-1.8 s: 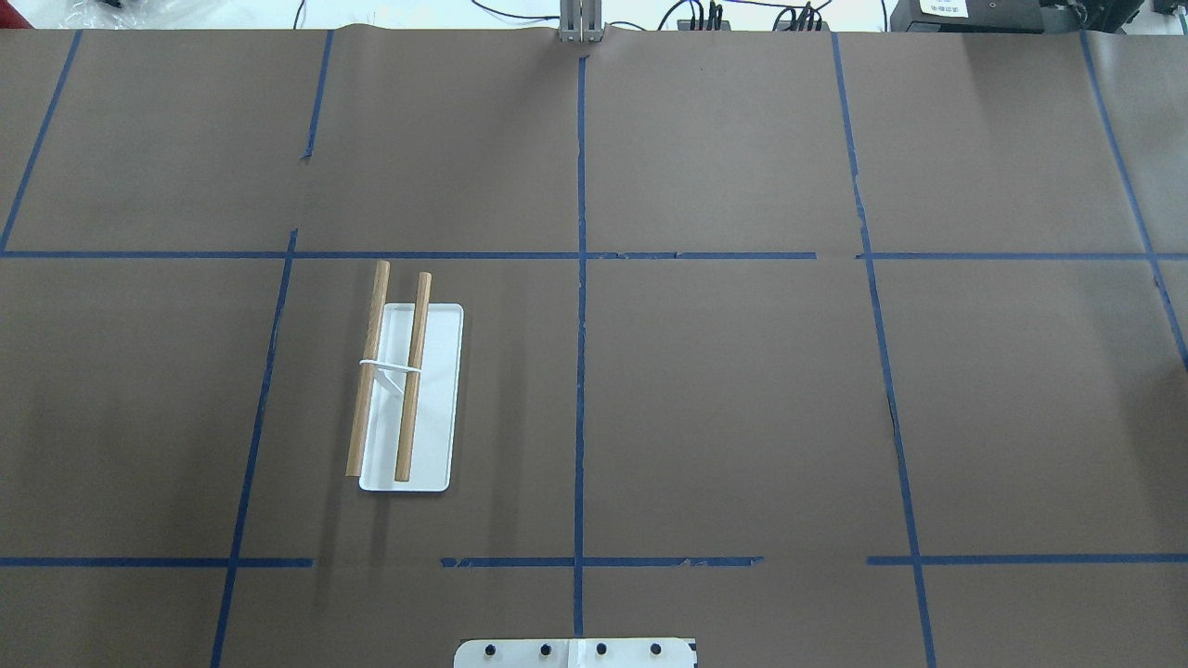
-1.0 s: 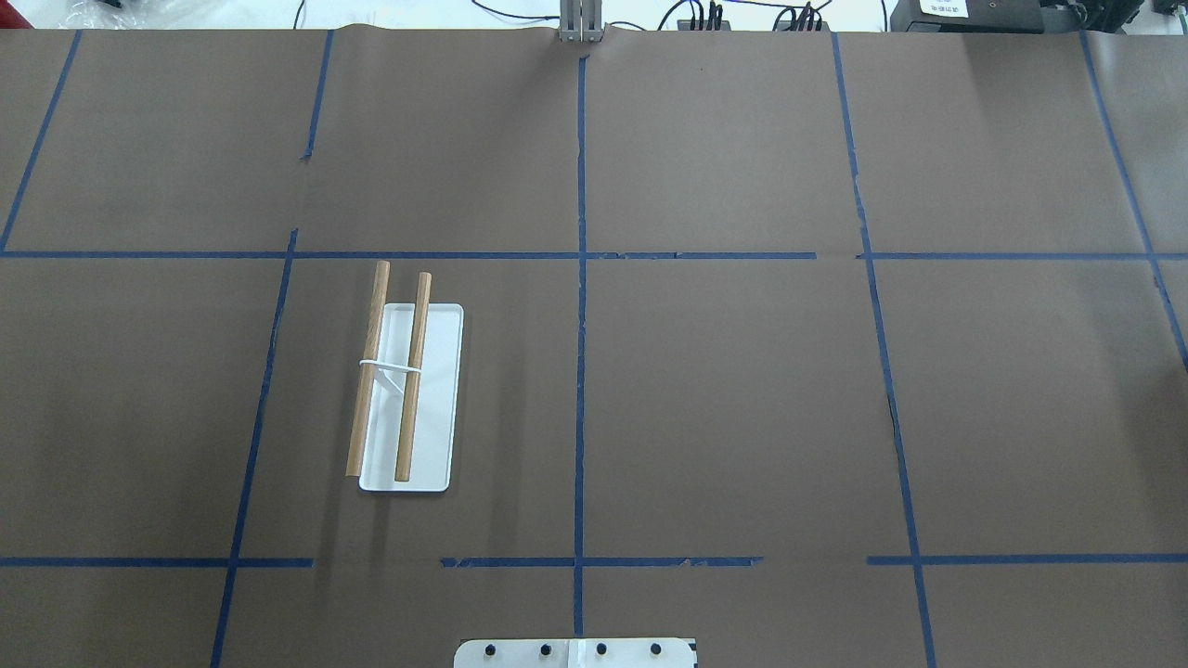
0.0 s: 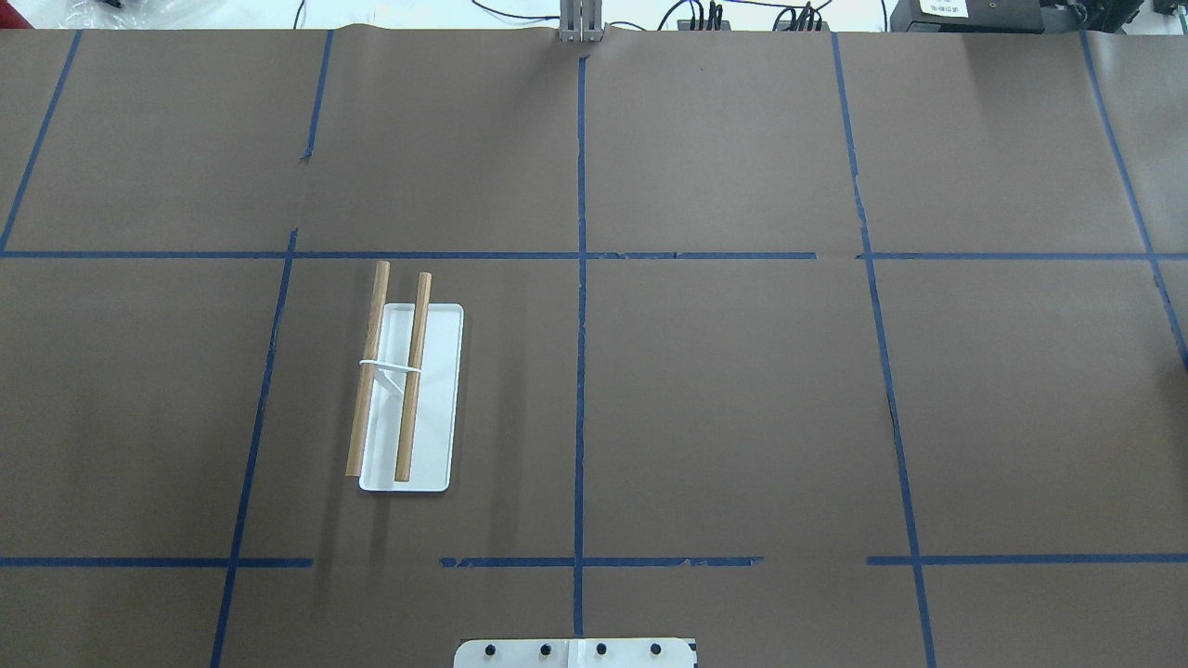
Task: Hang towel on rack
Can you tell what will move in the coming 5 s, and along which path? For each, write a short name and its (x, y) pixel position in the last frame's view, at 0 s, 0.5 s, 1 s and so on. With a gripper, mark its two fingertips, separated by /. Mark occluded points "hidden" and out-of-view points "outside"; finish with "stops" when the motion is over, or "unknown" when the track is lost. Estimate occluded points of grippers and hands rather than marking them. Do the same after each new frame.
purple towel: hidden hidden hidden hidden (1184, 349) (1183, 318) (1108, 247) (1010, 164) (905, 103) (785, 108) (679, 161)
robot's left gripper: outside outside outside outside outside outside outside outside outside outside/(52, 72) (140, 110)/(172, 61)
robot's right gripper: outside outside outside outside outside outside outside (1142, 112)/(1143, 111) (952, 85)/(953, 85) (817, 85)/(818, 85) (684, 146)/(685, 147)

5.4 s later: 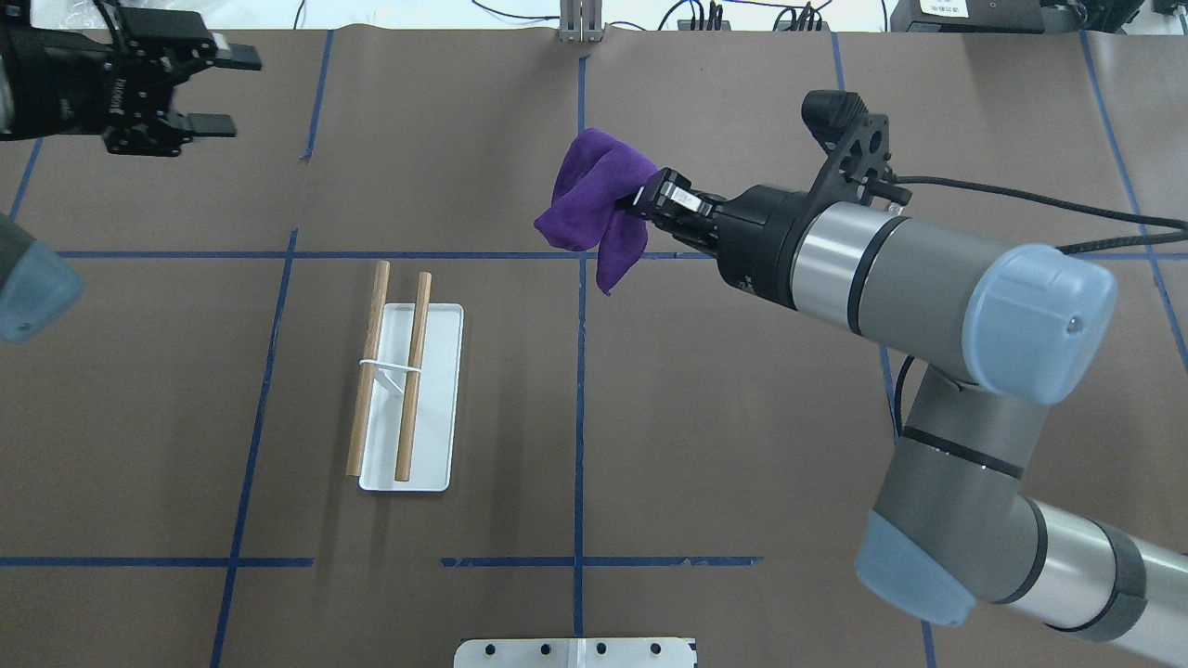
purple towel: (598, 202) (568, 211) (563, 207) (558, 215) (552, 227) (547, 238) (547, 244) (546, 251) (544, 260) (541, 268) (540, 272)
robot's left gripper: (277, 136)/(302, 74) (422, 221)/(454, 163) (475, 260)/(511, 202) (495, 263)/(532, 203) (506, 258)/(543, 199) (514, 254)/(549, 199) (523, 248)/(558, 192) (528, 245)/(563, 189) (539, 241)/(575, 183) (545, 238)/(583, 180) (549, 237)/(586, 183)
robot's right gripper: (614, 205)/(615, 206) (595, 206)/(597, 207) (592, 201)/(594, 202) (586, 202)/(587, 203) (572, 214)/(573, 215) (568, 217)/(570, 218) (565, 229)/(566, 230) (565, 244)/(566, 245) (564, 249)/(566, 250) (557, 260)/(558, 261) (555, 263)/(557, 263)

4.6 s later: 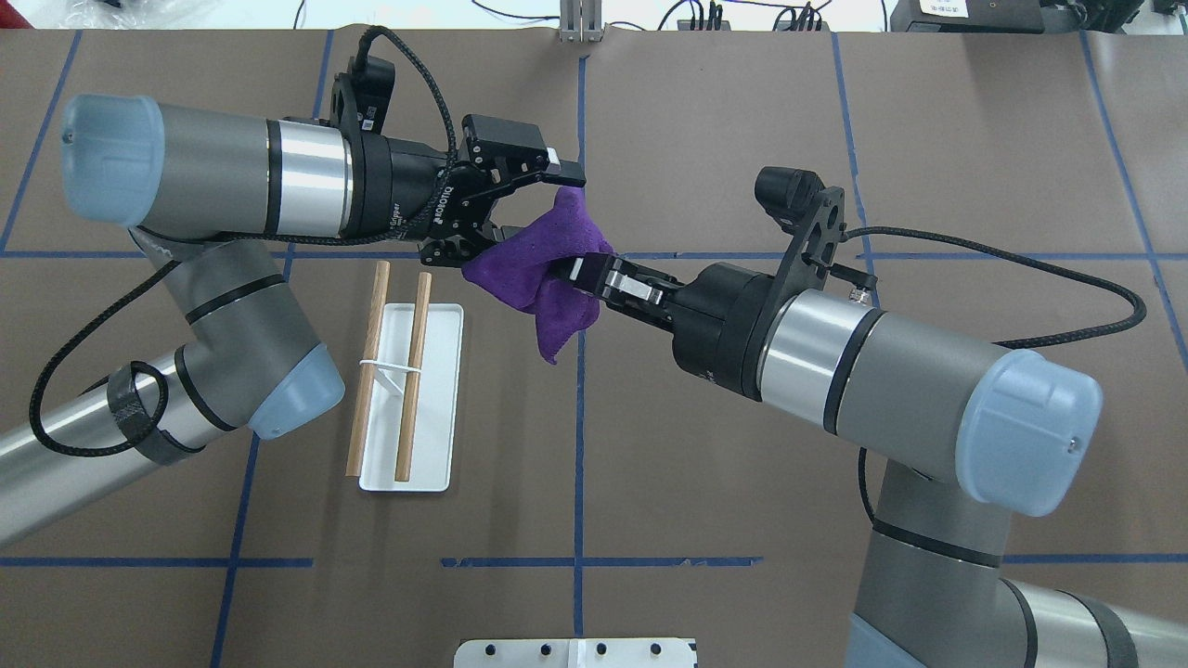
purple towel: (540, 269) (540, 272) (540, 275) (541, 277) (543, 276) (548, 279) (561, 295) (558, 256) (563, 251) (530, 315) (464, 372)
robot's left gripper: (545, 238)/(583, 180) (550, 237)/(586, 184) (568, 224)/(582, 205) (574, 216)/(575, 215) (573, 215)/(574, 213) (572, 212)/(573, 211) (574, 209)/(575, 207) (585, 178)/(587, 176) (574, 139)/(575, 138) (521, 202)/(522, 201) (452, 282)/(453, 281)
robot's right gripper: (557, 261)/(558, 261) (555, 263)/(556, 263) (555, 262)/(556, 263) (554, 262)/(556, 263) (544, 264)/(565, 273) (616, 319)/(672, 339) (779, 316)/(828, 331) (979, 238)/(1039, 237) (1095, 243)/(1158, 241) (1161, 260)/outside outside

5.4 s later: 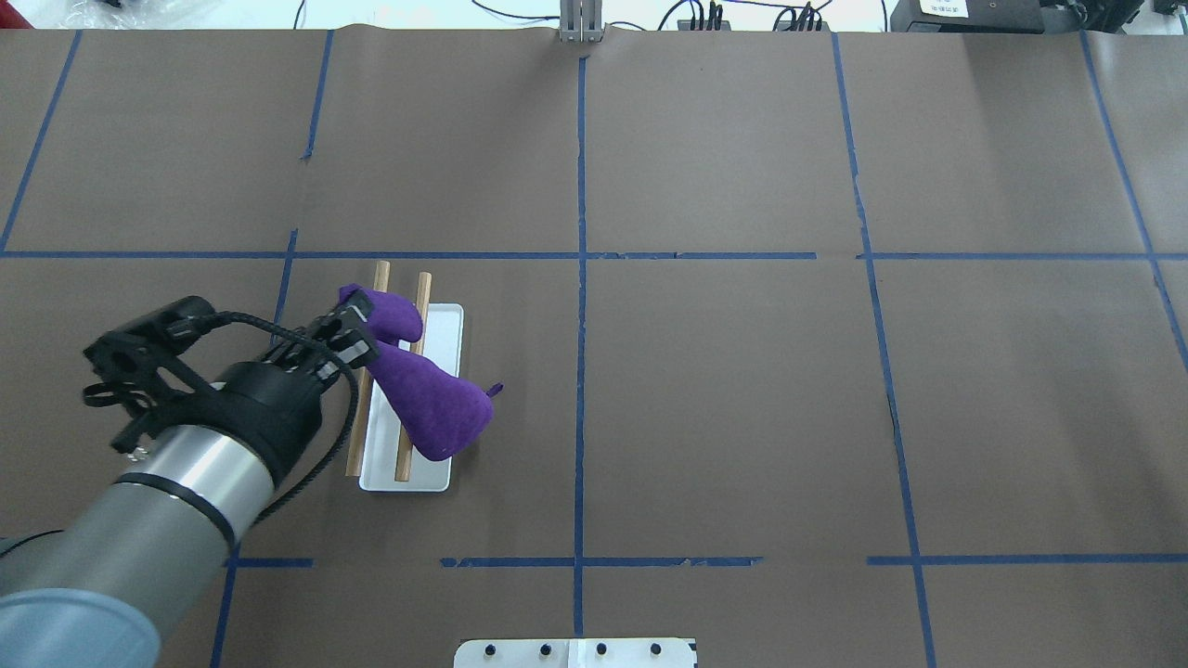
purple towel: (419, 377) (381, 375) (374, 379) (371, 384) (386, 387) (401, 390) stops
robot's left gripper: (364, 296)/(366, 296) (272, 310)/(274, 309) (260, 335)/(261, 335) (253, 346)/(255, 345) (236, 367)/(283, 358) (242, 426)/(318, 414) (230, 404)/(307, 396) (151, 345)/(232, 341) (15, 260)/(105, 277) outside outside

